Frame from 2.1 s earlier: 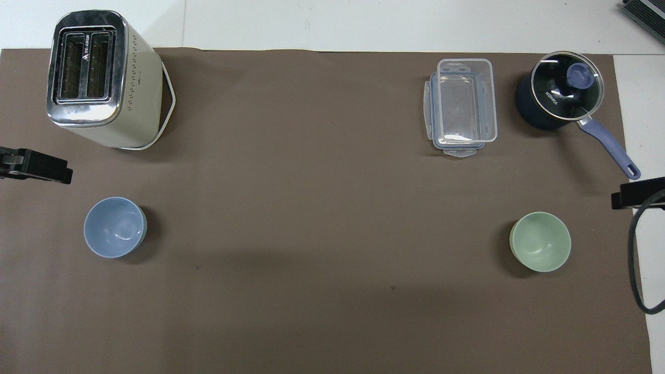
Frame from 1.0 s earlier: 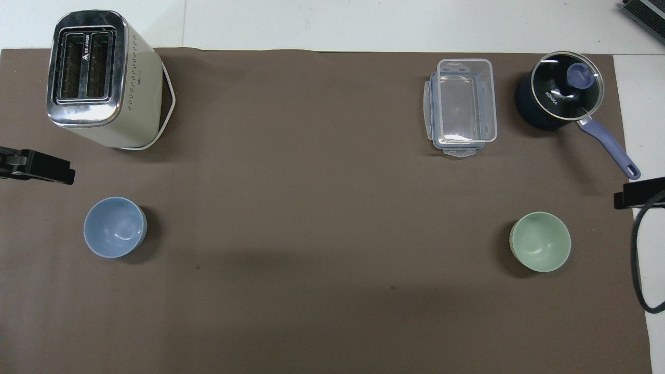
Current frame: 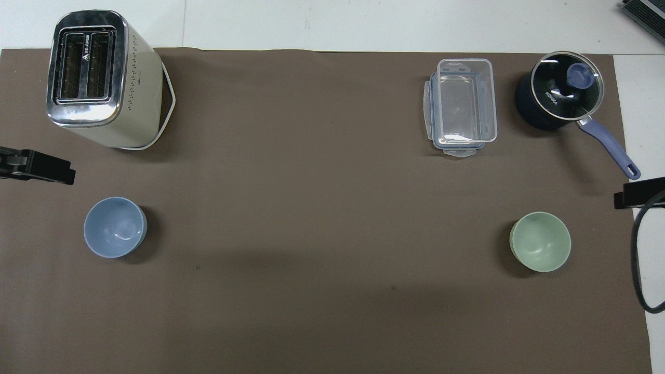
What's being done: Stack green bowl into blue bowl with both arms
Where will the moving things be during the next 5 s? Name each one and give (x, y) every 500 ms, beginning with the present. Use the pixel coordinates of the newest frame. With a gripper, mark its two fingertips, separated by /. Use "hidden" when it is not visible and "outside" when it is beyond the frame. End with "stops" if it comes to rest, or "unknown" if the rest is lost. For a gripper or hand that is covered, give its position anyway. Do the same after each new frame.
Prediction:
robot's left gripper: (66, 176)/(5, 171) (67, 176)/(5, 171) (68, 176)/(7, 171) (66, 180)/(7, 174) (46, 209)/outside (72, 218)/(27, 214) (94, 236)/(54, 232) (106, 234)/(70, 233) (104, 229)/(72, 231) (103, 228)/(74, 229) (105, 230)/(84, 232)

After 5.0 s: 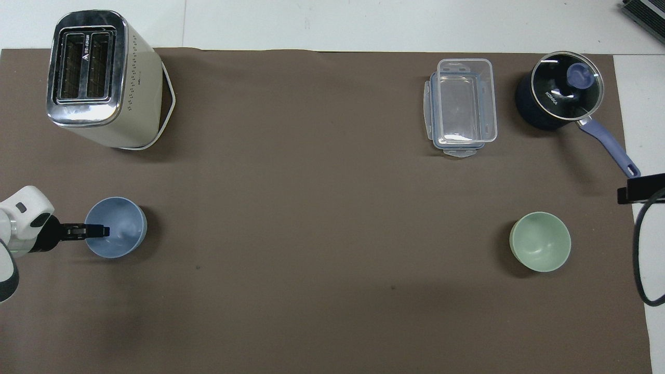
blue bowl: (115, 228) (119, 226) (120, 222) (189, 219) (281, 234) (319, 245) stops
robot's left gripper: (105, 230)/(82, 232) (97, 233)/(95, 233) (91, 223)/(90, 223) (166, 218)/(164, 218) (263, 234)/(261, 235) (298, 244)/(296, 244) (297, 243)/(294, 243) (308, 235)/(281, 237) (255, 209)/(213, 212) (167, 166)/(115, 167) (106, 161)/(48, 162)
robot's right gripper: outside/(630, 198) outside/(630, 198) outside/(630, 198) outside/(629, 199) outside/(629, 201) outside/(631, 201) outside/(623, 202) (625, 200)/(574, 201) (600, 209)/(560, 217) (589, 227)/(554, 238) (577, 233)/(559, 239)

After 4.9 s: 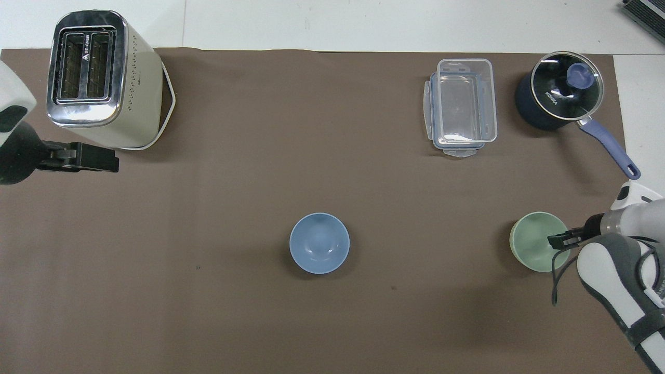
green bowl: (540, 242) (543, 237) (530, 222) (444, 225) (355, 238) (329, 242) (320, 241) stops
robot's left gripper: (112, 163)/(54, 163) (107, 159)/(49, 160) (101, 163)/(44, 161) (93, 176)/(36, 175) (92, 186)/(35, 183) (88, 186)/(30, 182) stops
robot's right gripper: (582, 232)/(556, 240) (573, 228)/(571, 228) (564, 212)/(563, 213) (482, 218)/(480, 219) (391, 234)/(389, 235) (365, 240)/(364, 240) (356, 240)/(354, 240) (350, 243)/(348, 243) (353, 242)/(351, 242) (356, 242)/(350, 243) (392, 220)/(354, 222)

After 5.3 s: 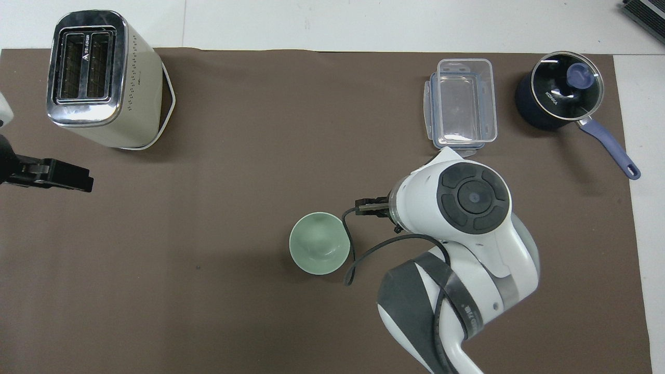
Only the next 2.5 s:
robot's right gripper: (417, 209)/(373, 210) (472, 195)/(420, 192) (485, 198)/(429, 193) (507, 196)/(450, 189) (603, 185)/(541, 177) outside/(621, 180)

